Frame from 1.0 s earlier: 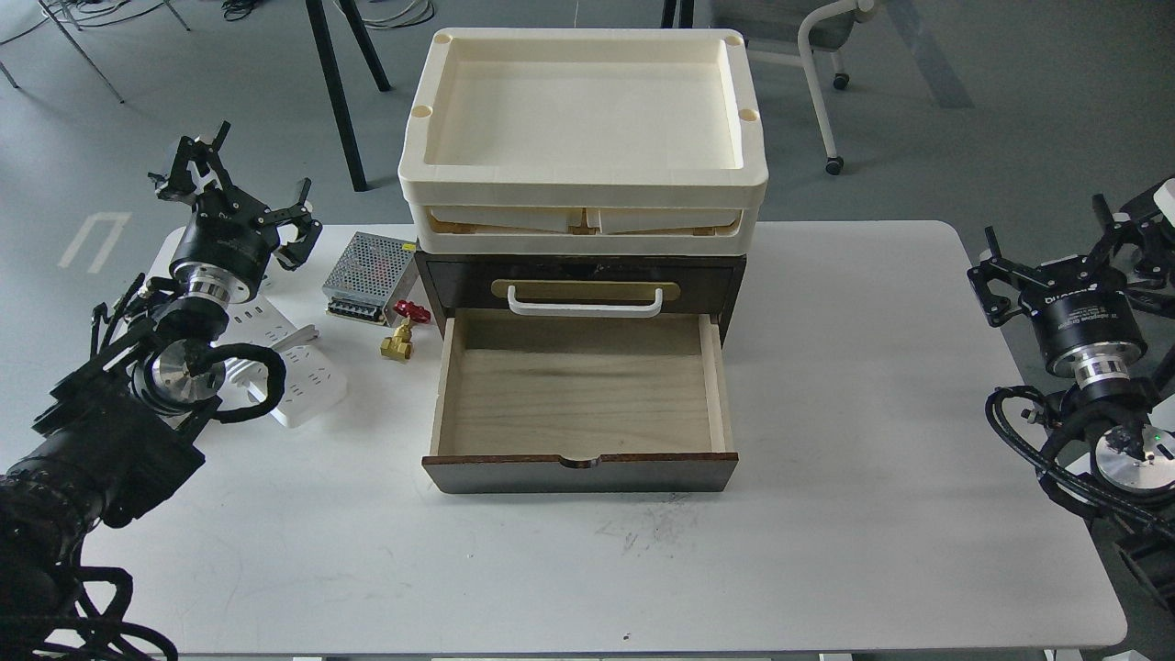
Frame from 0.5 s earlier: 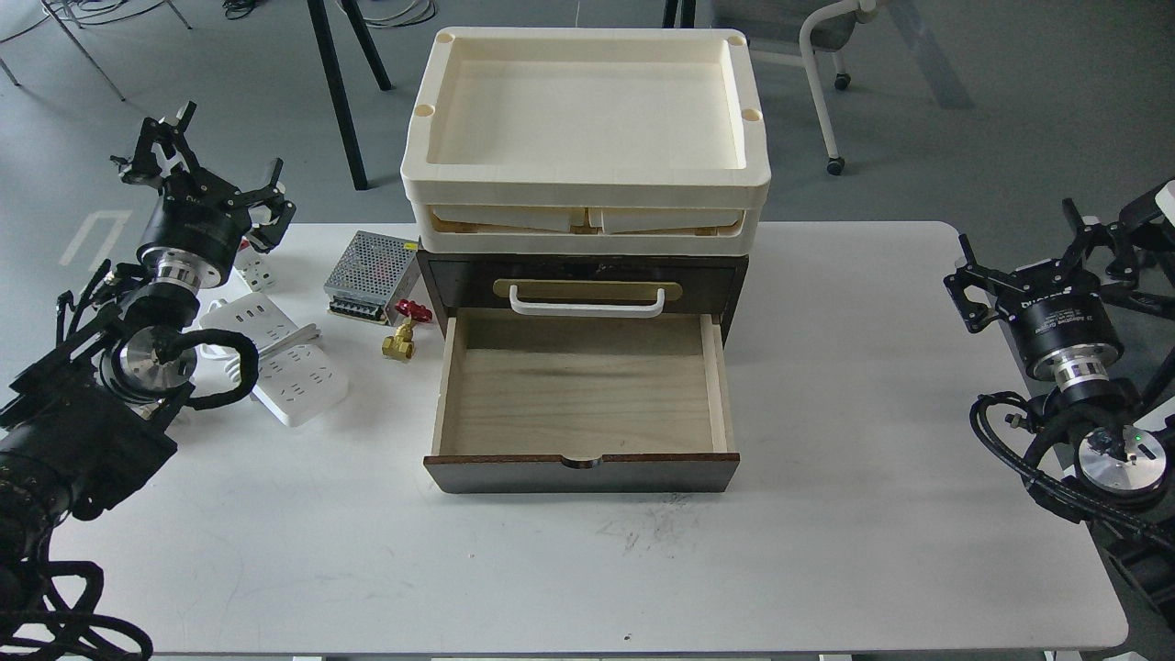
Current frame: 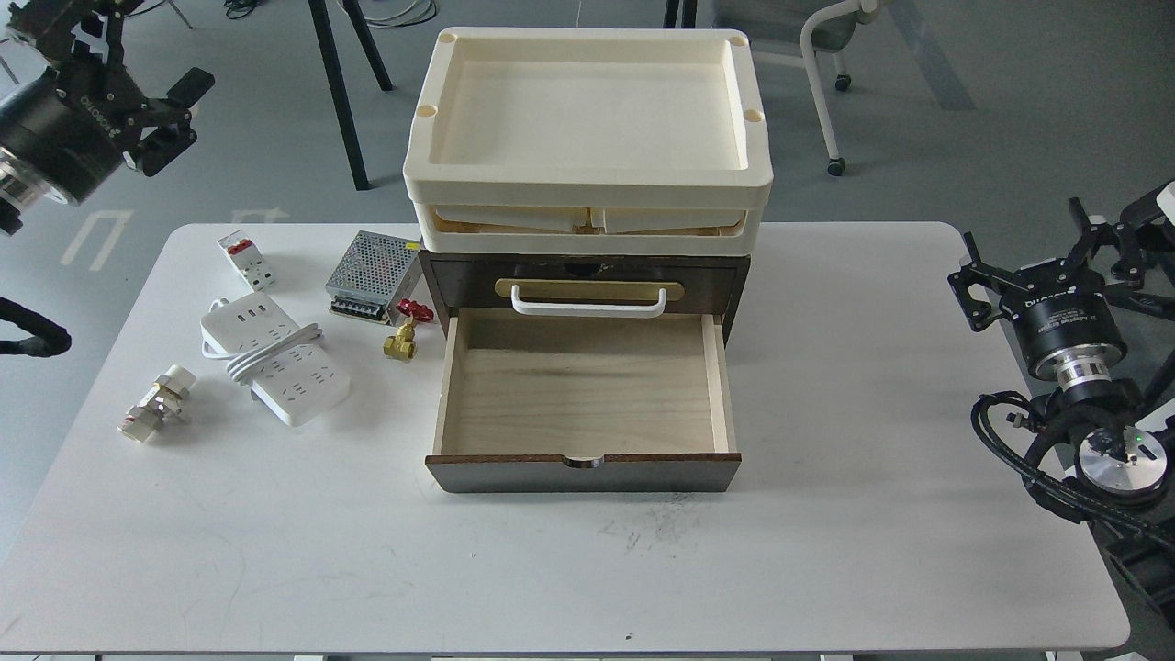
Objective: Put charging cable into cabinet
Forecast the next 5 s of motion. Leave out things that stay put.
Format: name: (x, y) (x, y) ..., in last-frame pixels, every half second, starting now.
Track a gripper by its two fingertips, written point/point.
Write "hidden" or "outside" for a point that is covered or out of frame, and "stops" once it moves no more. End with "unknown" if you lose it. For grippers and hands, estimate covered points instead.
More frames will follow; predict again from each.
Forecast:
white power strip with wrapped cable: (275, 358) (275, 358) (275, 358) (275, 358) (275, 358) (271, 357) (245, 325) (198, 255) (287, 99) (632, 177) (666, 338)
robot's left gripper: (157, 8)/(211, 95) (311, 165)/(255, 157) (340, 312)/(291, 272) (311, 358)/(276, 326) (295, 353)/(275, 334) (284, 350)/(277, 343) (247, 322)/(242, 319) (170, 235)/(165, 232) (271, 65)/(264, 59) (638, 155)/(635, 144) (649, 321)/(646, 312)

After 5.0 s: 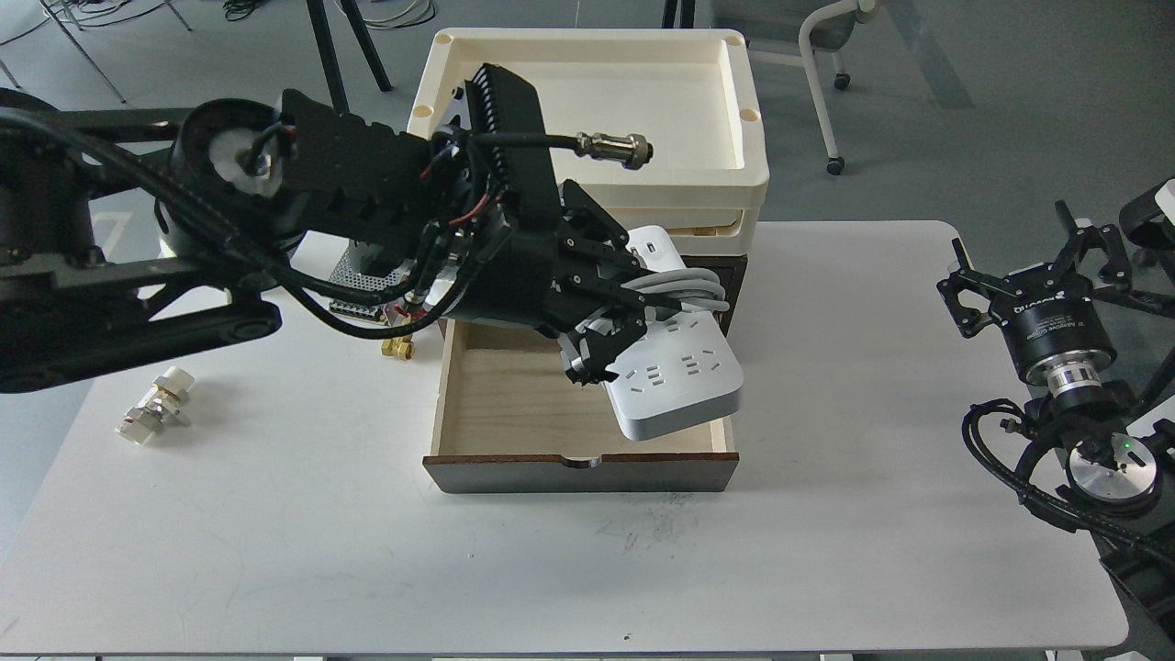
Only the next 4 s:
white power strip with wrapped cable: (666, 338) (608, 402) (585, 407) (567, 385) (566, 399) stops
robot's left gripper: (649, 321)/(646, 312) (593, 379)/(589, 371) (578, 391)/(573, 383) (561, 364)/(554, 357) (565, 390)/(541, 365) (637, 410)/(595, 359) outside outside (161, 96)/(250, 144)

